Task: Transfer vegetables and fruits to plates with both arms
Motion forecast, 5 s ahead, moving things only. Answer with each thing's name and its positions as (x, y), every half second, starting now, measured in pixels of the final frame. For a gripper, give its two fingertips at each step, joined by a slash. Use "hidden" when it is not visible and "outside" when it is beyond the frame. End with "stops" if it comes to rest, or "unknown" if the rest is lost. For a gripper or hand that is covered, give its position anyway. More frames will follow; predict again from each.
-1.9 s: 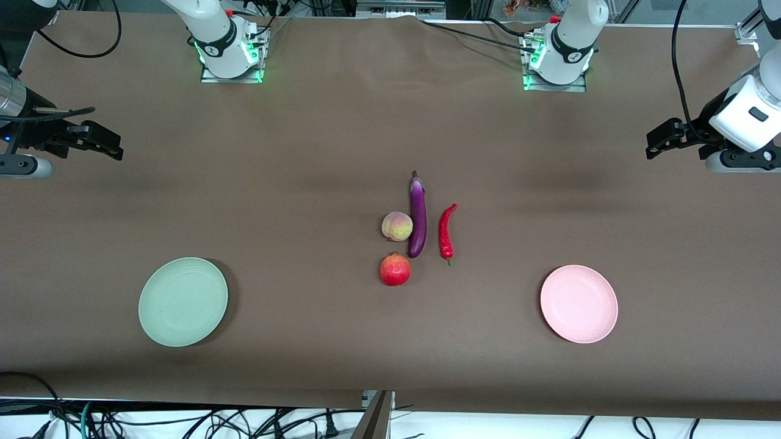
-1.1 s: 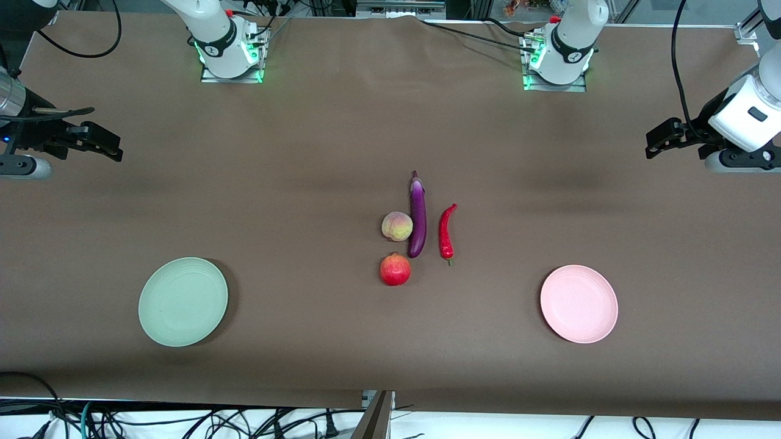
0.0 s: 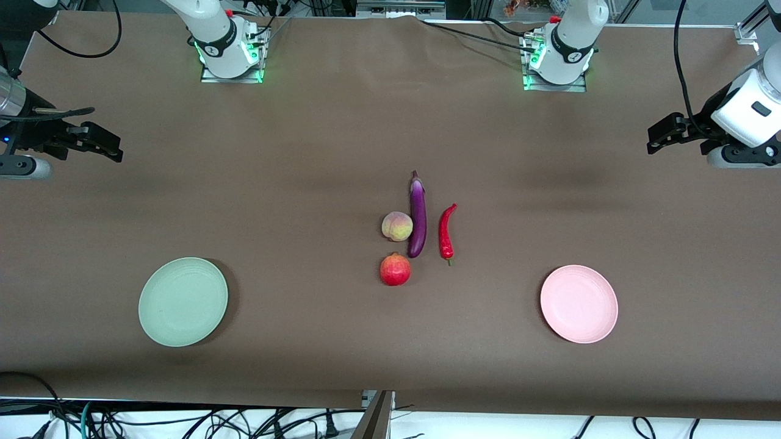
red chili pepper: (445, 233) (445, 233) (445, 233) (445, 233) (445, 233) (445, 233) (460, 236) (479, 241) (492, 244) hidden hidden
robot's left gripper: (650, 149)/(699, 149) (645, 151)/(694, 151) (642, 148)/(690, 148) (606, 166)/(650, 169) (510, 212)/(547, 214) (435, 237)/(467, 232) (436, 240)/(456, 237) (446, 243)/(454, 241) (516, 264)/(525, 263) (576, 289)/(587, 292) (583, 303)/(593, 306)
robot's right gripper: (68, 156)/(118, 158) (68, 156)/(118, 158) (68, 156)/(118, 158) (68, 156)/(118, 158) (68, 156)/(118, 158) (88, 174)/(136, 175) (147, 192)/(189, 189) (221, 223)/(259, 224) (302, 227)/(337, 230) (359, 230)/(391, 234) (372, 230)/(403, 233)

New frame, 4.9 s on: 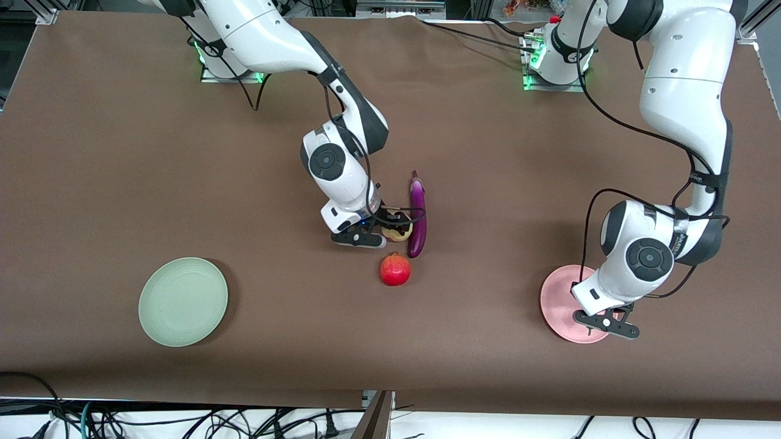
purple eggplant: (417, 216) (417, 216) (417, 216) (417, 216) (417, 216) (420, 217) (434, 224) (448, 230) (486, 248) (541, 272) (596, 296)
yellow-pink peach: (397, 226) (397, 228) (393, 232) (376, 240) (281, 257) (196, 271) (178, 280) (160, 289) (152, 294) stops
robot's left gripper: (585, 303)/(595, 306) (560, 302)/(572, 304) (556, 298)/(590, 305) (549, 290)/(583, 296) (512, 264)/(546, 268) (419, 221)/(453, 223) (405, 218)/(430, 220) (421, 227)/(434, 228) (515, 259)/(528, 261) (580, 290)/(594, 295) (585, 298)/(606, 305)
robot's right gripper: (371, 230)/(402, 233) (378, 229)/(408, 231) (383, 231)/(408, 232) (364, 242)/(390, 243) (265, 268)/(293, 263) (164, 281)/(192, 270) (147, 303)/(175, 290) (145, 308)/(175, 296) (158, 317)/(192, 302) (228, 307)/(261, 302) (340, 287)/(370, 292)

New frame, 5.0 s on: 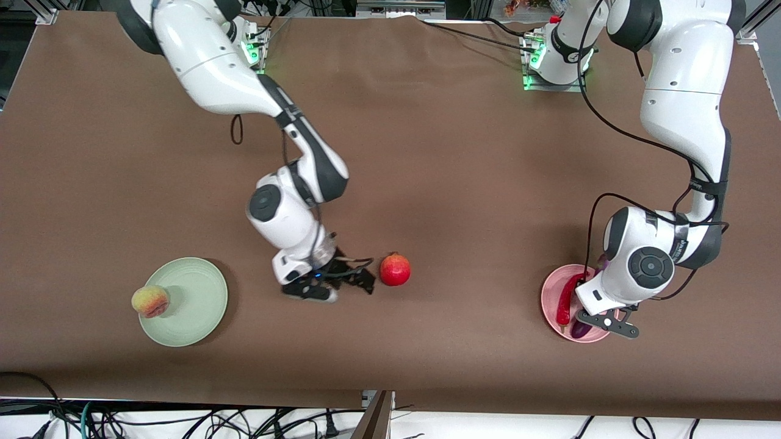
red pomegranate: (394, 270) (394, 270) (393, 270) (382, 278) (317, 297) (229, 309) (193, 307) stops
robot's left gripper: (585, 298)/(605, 305) (589, 299)/(628, 311) (615, 260)/(660, 270) (651, 201)/(701, 209) (675, 166)/(725, 164) (671, 154)/(721, 153) stops
robot's right gripper: (339, 288)/(370, 292) (368, 270)/(399, 273) (378, 263)/(409, 263) (377, 271)/(402, 270) (314, 292)/(343, 291) (193, 311)/(222, 299) (178, 306)/(205, 293) (166, 300)/(199, 285) (136, 244)/(176, 237) (102, 172)/(152, 166) (84, 138)/(136, 134)

